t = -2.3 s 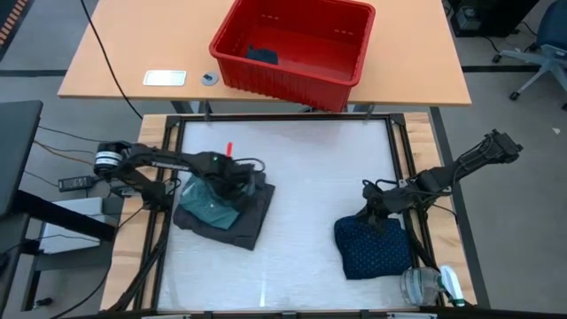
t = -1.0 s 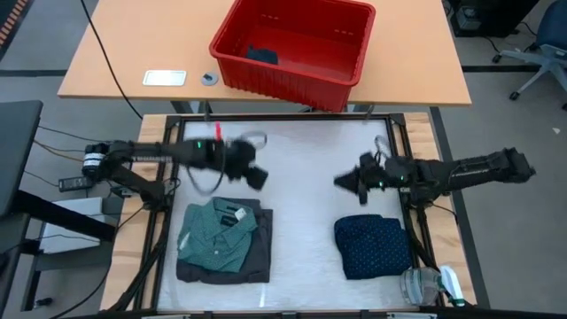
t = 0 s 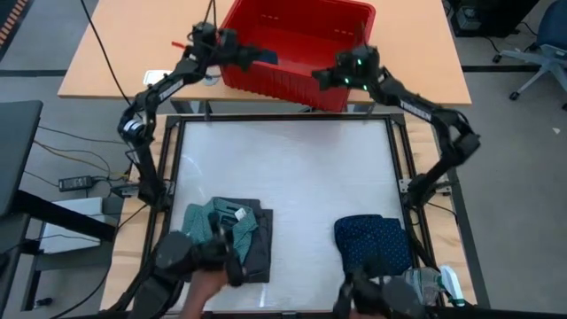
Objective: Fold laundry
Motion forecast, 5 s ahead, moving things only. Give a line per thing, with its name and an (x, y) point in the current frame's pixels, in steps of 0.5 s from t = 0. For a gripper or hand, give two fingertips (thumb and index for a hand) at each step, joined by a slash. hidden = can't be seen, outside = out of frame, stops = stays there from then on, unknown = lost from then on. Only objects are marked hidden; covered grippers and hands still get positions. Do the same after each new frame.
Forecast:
red plastic bin: (293, 48) (293, 48) (288, 54) (286, 64) (286, 71) (286, 76) stops
navy shorts: (260, 62) (260, 62) (254, 77) (251, 90) (252, 95) (252, 97) (274, 58) (290, 112) (312, 190) (316, 207) (318, 196)
hand on the left: (227, 276)/(219, 262) (237, 255)/(226, 243) (237, 286)/(229, 272) (242, 282)/(233, 268) (238, 281)/(232, 268) (232, 284)/(229, 271) (234, 292)/(227, 280) outside outside outside outside
hand on the right: (352, 307)/(363, 298) (341, 289)/(353, 280) (344, 291)/(357, 283) (347, 299)/(359, 288) (351, 296)/(362, 286) (354, 291)/(366, 282) (368, 299)/(379, 291) outside outside outside outside
robot's left gripper: (259, 49)/(263, 53) (258, 49)/(264, 52) (258, 87)/(262, 89) (263, 83)/(269, 87) (245, 85)/(254, 91) (245, 100)/(251, 105) (268, 56)/(268, 56) (290, 100)/(291, 101) (310, 181)/(311, 183) (282, 170)/(290, 179) (278, 192)/(276, 205)
robot's right gripper: (310, 75)/(313, 74) (311, 75)/(313, 75) (314, 80)/(316, 80) (318, 97)/(321, 95) (319, 100)/(322, 98) (320, 95)/(323, 93) (326, 76)/(328, 75) (344, 78)/(344, 78) (349, 120)/(349, 119) (341, 161)/(342, 159) (311, 209)/(311, 203)

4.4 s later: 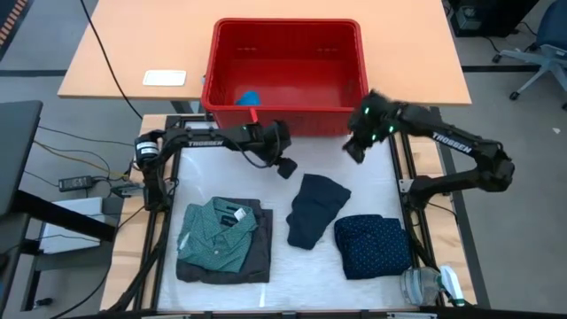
navy shorts: (315, 209) (318, 199) (320, 188) (322, 177) (324, 180) (326, 182) (314, 208) (316, 211) (309, 203) (291, 201) (284, 197)
robot's left gripper: (284, 165)/(293, 173) (280, 190)/(278, 203) (273, 213)/(268, 226) (269, 215)/(265, 229) (271, 204)/(268, 218) (271, 192)/(269, 206) (285, 196)/(280, 210) (301, 184)/(295, 200) (307, 184)/(301, 200) (298, 183)/(297, 184) (278, 177)/(278, 177)
robot's right gripper: (342, 149)/(343, 148) (316, 200)/(316, 195) (308, 243)/(309, 237) (310, 191)/(312, 189) (304, 204)/(308, 195) (313, 203)/(316, 199) (322, 217)/(322, 217) (333, 199)/(332, 198) (327, 186)/(326, 186) (331, 150)/(335, 147) (321, 187)/(327, 182)

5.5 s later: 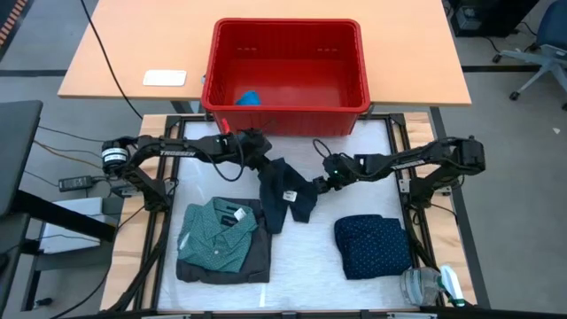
navy shorts: (285, 192) (281, 190) (291, 191) (293, 191) (294, 190) (300, 189) (301, 188) (303, 185) (308, 181) stops
robot's left gripper: (274, 164)/(276, 167) (266, 151)/(271, 156) (260, 153)/(266, 158) (273, 158)/(281, 164) (279, 168)/(280, 170) (283, 151)/(283, 152) (274, 154)/(274, 155) (274, 155)/(274, 155) (288, 162)/(289, 163) (278, 156)/(279, 156) (271, 150)/(273, 151)
robot's right gripper: (314, 189)/(324, 186) (305, 187)/(309, 186) (319, 180)/(320, 179) (323, 182)/(323, 181) (323, 179)/(323, 179) (328, 170)/(328, 169) (345, 175)/(344, 174) (343, 177)/(343, 176) (349, 161)/(349, 161) (347, 154)/(348, 153) (331, 147)/(336, 143)

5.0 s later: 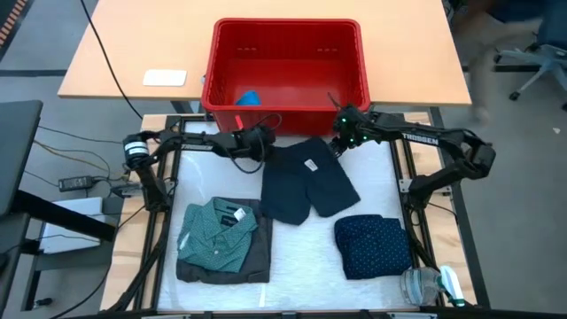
navy shorts: (307, 181) (307, 181) (307, 181) (307, 181) (308, 181) (313, 189) (313, 189) (314, 190) (306, 196) (309, 195) (311, 192)
robot's left gripper: (271, 150)/(273, 151) (265, 135)/(269, 137) (266, 153)/(265, 159) (265, 162)/(264, 167) (262, 163)/(261, 168) (260, 178)/(257, 183) (275, 182)/(269, 188) (269, 183)/(267, 186) (253, 196)/(253, 196) (287, 172)/(287, 172) (284, 159)/(283, 164)
robot's right gripper: (331, 147)/(336, 143) (335, 120)/(340, 116) (314, 159)/(316, 155) (284, 221)/(286, 212) (282, 222)/(284, 217) (304, 236)/(307, 229) (294, 242)/(299, 228) (294, 241)/(299, 235) (305, 240)/(305, 240) (333, 200)/(333, 200) (341, 197)/(348, 194)

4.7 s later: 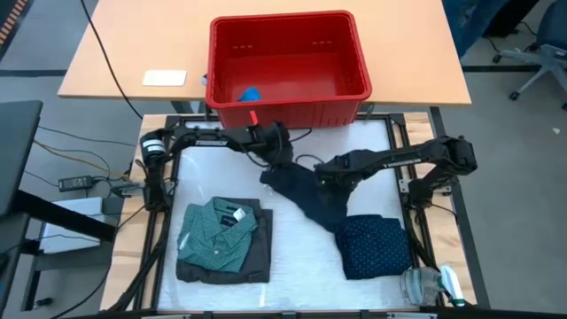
navy shorts: (312, 193) (310, 191) (310, 194) (305, 191) (300, 182) (297, 180) (302, 195) (305, 200) (301, 182) (297, 165) (296, 163)
robot's left gripper: (288, 167)/(287, 167) (284, 150)/(284, 157) (288, 178)/(287, 184) (274, 181)/(275, 186) (273, 155)/(275, 160) (268, 160)/(272, 165) (262, 175)/(268, 178) (273, 174)/(286, 177) (287, 175)/(298, 180) (295, 174)/(295, 175) (291, 141)/(291, 142)
robot's right gripper: (339, 192)/(340, 191) (326, 196)/(333, 192) (319, 189)/(320, 189) (329, 180)/(330, 180) (323, 220)/(324, 220) (316, 184)/(316, 184) (311, 208)/(312, 207) (316, 167)/(321, 161) (302, 179)/(310, 174) (304, 173)/(304, 173) (312, 139)/(312, 139)

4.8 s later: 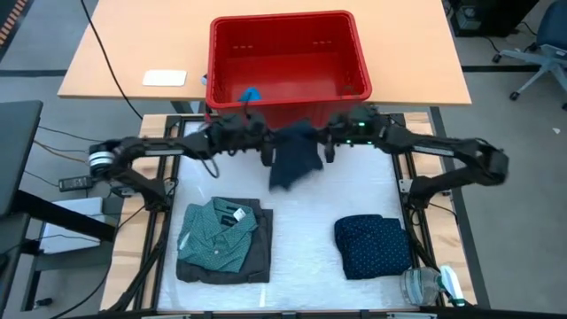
navy shorts: (295, 155) (297, 175) (299, 195) (297, 193) (295, 191) (293, 189) (290, 186) (271, 186) (233, 214) (220, 234) (219, 236)
robot's left gripper: (290, 139)/(291, 140) (291, 192)/(291, 194) (289, 184)/(289, 185) (280, 173)/(283, 177) (268, 179)/(278, 186) (271, 181)/(284, 187) (283, 185)/(283, 185) (266, 174)/(266, 175) (216, 211)/(216, 211) (204, 227)/(206, 231) (204, 211)/(209, 219)
robot's right gripper: (306, 136)/(306, 136) (316, 185)/(316, 185) (316, 187)/(317, 186) (313, 178)/(321, 176) (310, 196)/(320, 194) (304, 196)/(314, 195) (296, 190)/(297, 190) (275, 190)/(276, 190) (238, 228)/(238, 227) (232, 245)/(236, 244) (255, 221)/(262, 215)

